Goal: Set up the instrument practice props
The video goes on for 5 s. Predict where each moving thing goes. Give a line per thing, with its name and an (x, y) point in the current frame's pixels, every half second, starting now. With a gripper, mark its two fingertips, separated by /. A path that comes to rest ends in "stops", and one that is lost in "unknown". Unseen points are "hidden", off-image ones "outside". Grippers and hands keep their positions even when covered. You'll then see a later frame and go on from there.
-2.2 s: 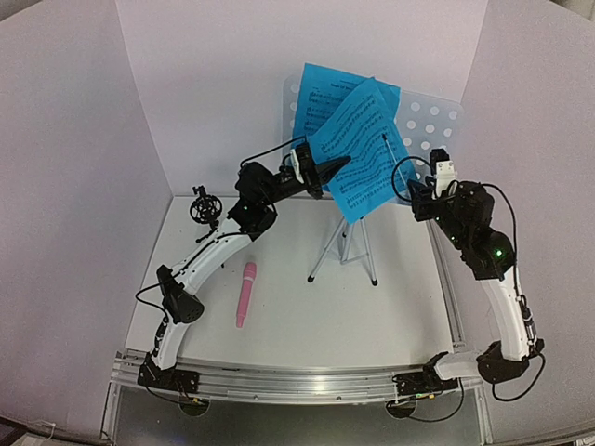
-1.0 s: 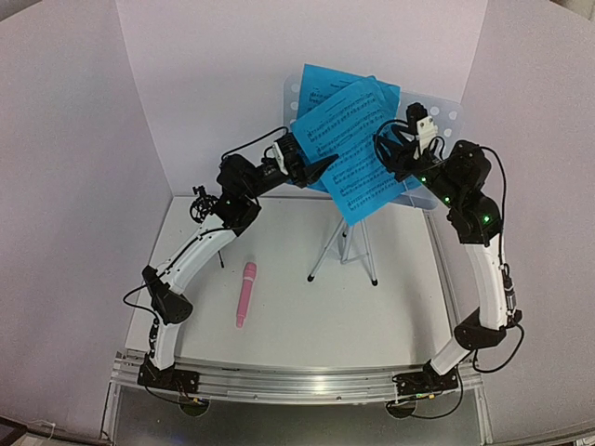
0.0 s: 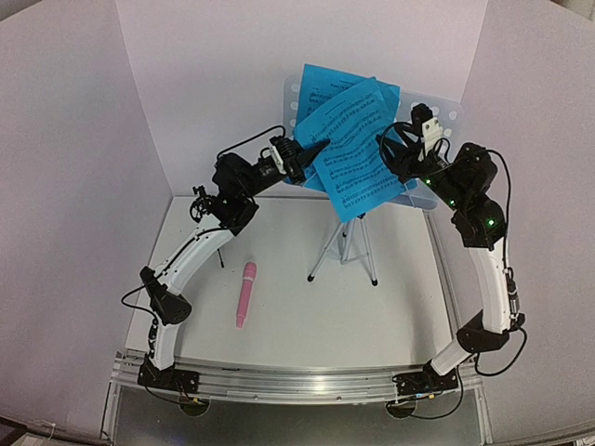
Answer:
blue sheet music page without title: (353, 148) (353, 148) (351, 149) (346, 146) (338, 145) (324, 147) (268, 152) (219, 173) (219, 184) stops
left gripper: (330, 140)/(328, 139) (329, 143)/(327, 141) (327, 145)/(325, 143) (318, 135)/(316, 133) (305, 130)/(303, 129) (283, 138)/(281, 137) (234, 140)/(232, 138) (200, 164)/(197, 162) (203, 176)/(200, 174) stops
right gripper: (377, 136)/(394, 125) (387, 143)/(405, 134) (402, 154)/(420, 150) (402, 166)/(420, 162) (397, 174)/(416, 169) (381, 172)/(404, 161) (375, 169)/(388, 168) (367, 169)/(373, 168) stops

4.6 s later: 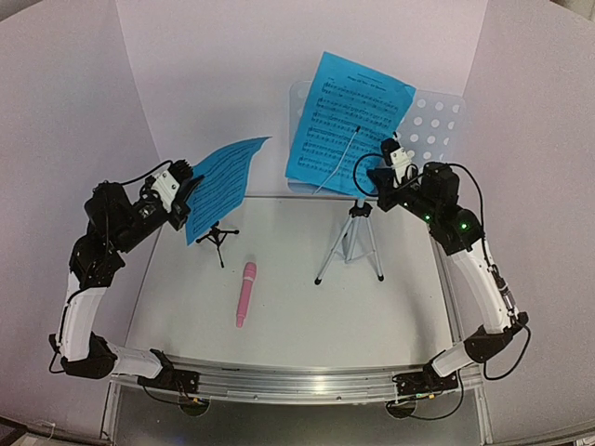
blue sheet music page without title: (221, 186) (224, 185) (227, 185) (229, 185) (232, 190) (239, 207) (270, 222) (295, 218) (320, 225) (352, 247) (383, 267)
left gripper: (205, 177)/(202, 175) (208, 176)/(205, 174) (211, 175)/(208, 173) (214, 175)/(211, 173) (212, 180)/(209, 178) (202, 198)/(200, 196) (228, 201)/(226, 198) (252, 195)/(247, 182) (255, 210)/(250, 178) (271, 229)/(268, 193) (299, 242)/(294, 215)
right gripper: (367, 171)/(371, 169) (369, 171)/(373, 169) (372, 171)/(375, 169) (372, 173)/(382, 167) (362, 182)/(382, 167) (326, 205)/(340, 178) (310, 222)/(316, 208) (322, 216)/(324, 213) (346, 229)/(348, 227) (371, 254)/(373, 251) (395, 272)/(398, 269)

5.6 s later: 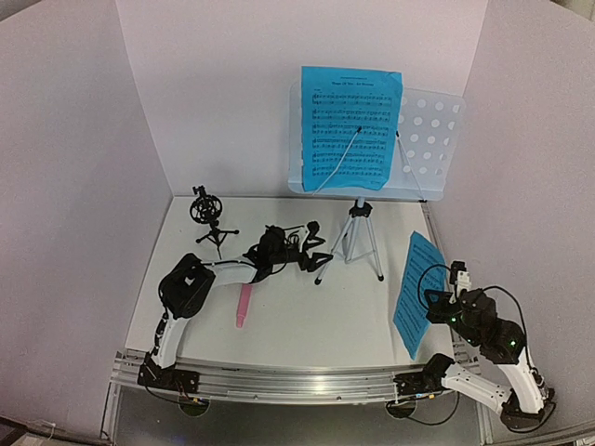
blue sheet music page without title: (419, 292) (418, 288) (422, 286) (419, 285) (410, 279) (412, 250) (444, 189) (480, 124) (438, 138) (402, 157) (405, 162)
blue sheet music page with title: (350, 128) (350, 128) (348, 125) (329, 126) (300, 131) (290, 134) stops
white perforated tripod music stand: (370, 168) (370, 168) (370, 167) (355, 170) (329, 172) (320, 174) stops
left gripper: (333, 257)/(325, 241) (338, 258)/(333, 251) (335, 253)/(330, 248) (322, 256)/(317, 251) (303, 263)/(297, 259) (296, 265)/(291, 261) (291, 267)/(286, 253) (285, 267)/(281, 244) (257, 200)/(236, 182) (241, 151)/(210, 140) (250, 154)/(225, 143)
right gripper: (424, 293)/(427, 290) (426, 288)/(428, 286) (428, 287)/(431, 284) (425, 285)/(427, 283) (417, 279)/(419, 276) (429, 249)/(433, 247) (464, 203)/(467, 201) (501, 156)/(504, 154) (462, 153)/(465, 151) (429, 160)/(432, 158) (432, 165)/(434, 164)

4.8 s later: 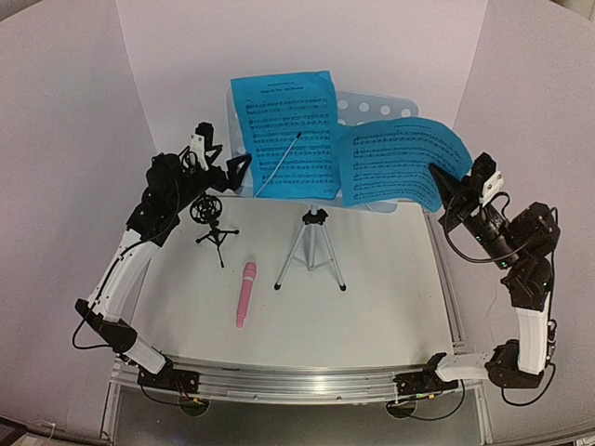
blue sheet music page without title: (402, 162) (396, 167) (397, 167) (394, 165) (394, 157) (384, 139) (371, 131) (363, 135) (352, 130) (326, 132) (301, 134)
left gripper: (250, 154)/(223, 145) (258, 151)/(231, 138) (257, 153)/(244, 146) (250, 149)/(241, 141) (247, 150)/(233, 135) (273, 175)/(261, 144) (308, 182)/(298, 150) (329, 157)/(322, 148) (314, 147)/(312, 144) (293, 146)/(292, 144) (273, 146)/(271, 143)
right gripper: (429, 165)/(431, 164) (421, 164)/(424, 163) (422, 166)/(425, 164) (420, 166)/(423, 164) (419, 155)/(422, 153) (409, 139)/(412, 137) (398, 132)/(401, 130) (393, 135)/(396, 133) (397, 133)/(412, 127) (380, 142)/(397, 136) (363, 152)/(382, 145)

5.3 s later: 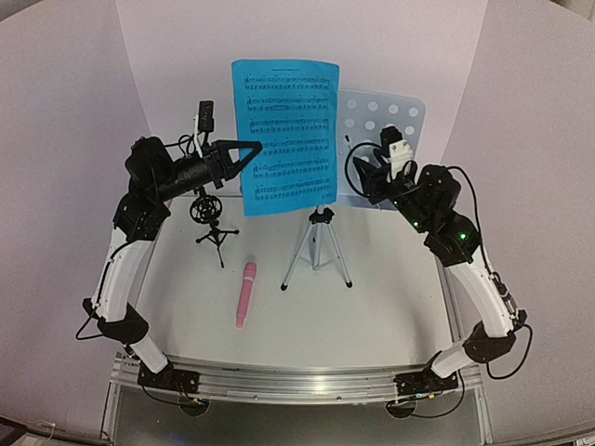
blue sheet music page without title: (287, 136) (293, 133) (297, 128) (302, 123) (337, 130) (357, 136) (361, 139) (365, 143) (362, 146) stops
blue sheet music page with title: (284, 138) (285, 138) (285, 138) (287, 139) (288, 139) (301, 147) (306, 151) (310, 154) (302, 147) stops
left gripper: (262, 146)/(260, 143) (266, 147)/(264, 145) (269, 146)/(266, 143) (274, 140)/(271, 138) (306, 145)/(304, 143) (329, 153)/(327, 149) (333, 157)/(328, 148) (337, 161)/(329, 146) (320, 165)/(310, 135) (273, 129)/(241, 101) (238, 135)/(216, 116)
right gripper: (353, 157)/(374, 150) (353, 158)/(366, 153) (352, 159)/(360, 156) (356, 160)/(361, 157) (356, 159)/(361, 157) (357, 160)/(362, 157) stops

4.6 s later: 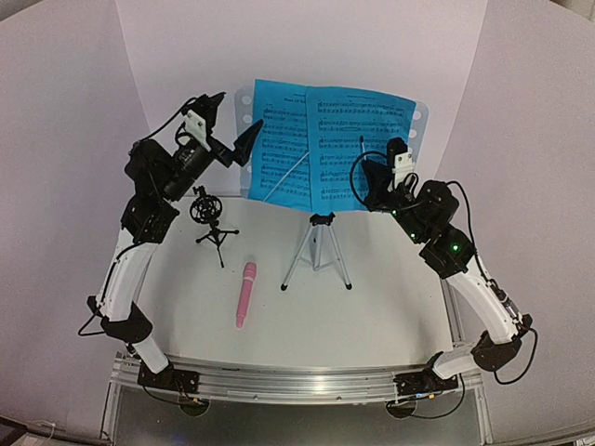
blue sheet music page without title: (359, 150) (359, 150) (359, 150) (354, 151) (339, 151) (329, 165) stops
blue sheet music page with title: (300, 146) (300, 146) (300, 146) (299, 145) (297, 143) (291, 140) stops
left gripper: (262, 120)/(225, 93) (232, 139)/(214, 122) (259, 164)/(247, 141) (261, 152)/(254, 146) (260, 152)/(253, 143) (255, 150)/(249, 142) (255, 151)/(249, 143) stops
right gripper: (362, 162)/(366, 159) (361, 162)/(365, 159) (361, 162)/(365, 159) (361, 162)/(366, 159) (363, 161)/(368, 159) (364, 161)/(369, 159) (366, 158)/(377, 154) (372, 129)/(385, 123) (346, 127)/(359, 122) (347, 122)/(360, 117) (360, 115)/(373, 110)

